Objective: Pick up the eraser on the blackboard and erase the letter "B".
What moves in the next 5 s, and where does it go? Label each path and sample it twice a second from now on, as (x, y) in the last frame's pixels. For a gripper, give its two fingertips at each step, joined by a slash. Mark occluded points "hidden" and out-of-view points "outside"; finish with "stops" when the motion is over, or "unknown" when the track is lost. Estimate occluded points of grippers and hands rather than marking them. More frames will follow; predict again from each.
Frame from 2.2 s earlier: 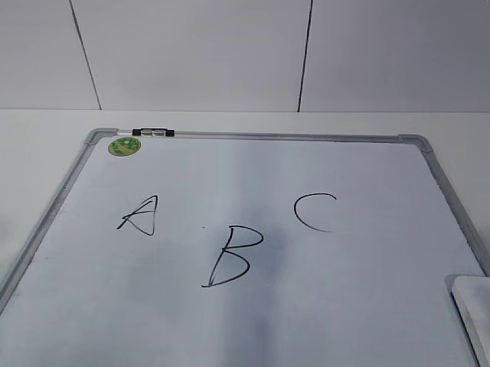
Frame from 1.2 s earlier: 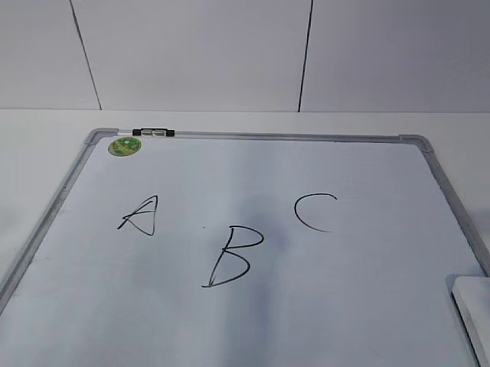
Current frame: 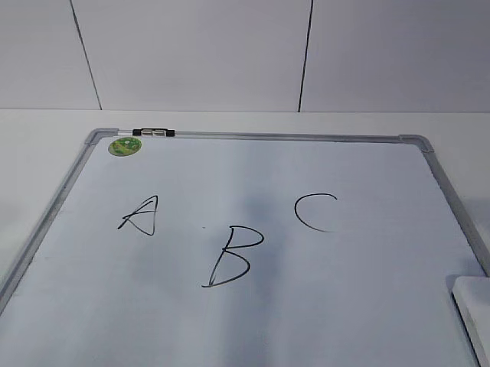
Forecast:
robot's left gripper: outside outside outside outside outside outside (41, 198)/(76, 197) (59, 221)/(92, 220) (75, 235)/(102, 233) (83, 236)/(93, 235) (84, 240)/(91, 239)

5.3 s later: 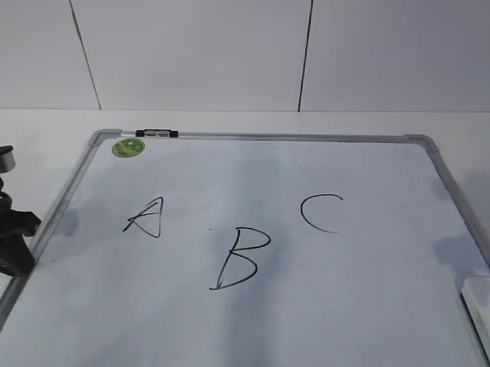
white eraser: (485, 318) (485, 318) (485, 318) (485, 318) (485, 318) (485, 318) (477, 313) (394, 252) (313, 230) (266, 227) (269, 234)
robot's right gripper: outside outside outside outside (487, 334)/outside (488, 340)/outside (483, 340)/outside (366, 241)/(408, 238) (264, 227)/(299, 214) (244, 225)/(276, 210) (243, 235)/(274, 219)

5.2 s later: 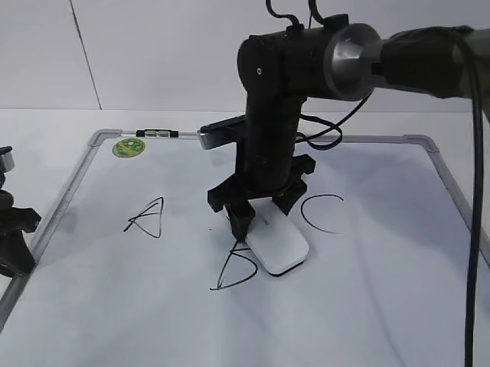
white eraser: (269, 236) (227, 272) (225, 274) (257, 249) (280, 238) (283, 238) (265, 246) (284, 206) (362, 163) (455, 202) (471, 214)
robot's right gripper: (240, 237)/(271, 222) (184, 287)/(218, 260) (181, 290)/(216, 263) (239, 244)/(271, 228) (262, 241)/(294, 228) (262, 241)/(294, 227) (229, 257)/(259, 236) (230, 202)/(264, 185) (324, 147)/(364, 136) (433, 189)/(482, 184) (431, 218)/(475, 214)

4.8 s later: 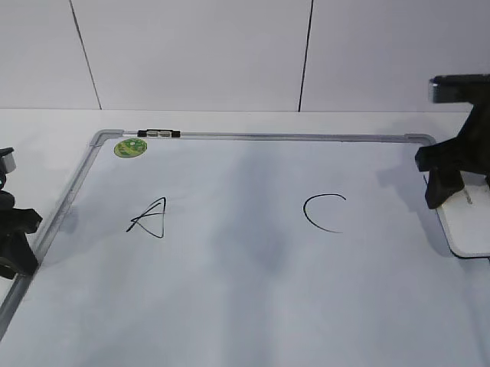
white eraser: (469, 210) (474, 222) (475, 225) (473, 227) (460, 233) stops
robot's left gripper: (71, 256)/(84, 254) (70, 256)/(84, 254) (70, 256)/(84, 254) (70, 256)/(85, 254) (70, 256)/(85, 254) (53, 251)/(79, 249) (31, 151)/(69, 151) outside outside outside outside
robot's right gripper: (435, 201)/(481, 197) (453, 222)/outside (442, 218)/(485, 218) (440, 220)/(483, 219) (432, 224)/(479, 223) (438, 193)/(485, 193) (462, 130)/outside outside outside outside outside

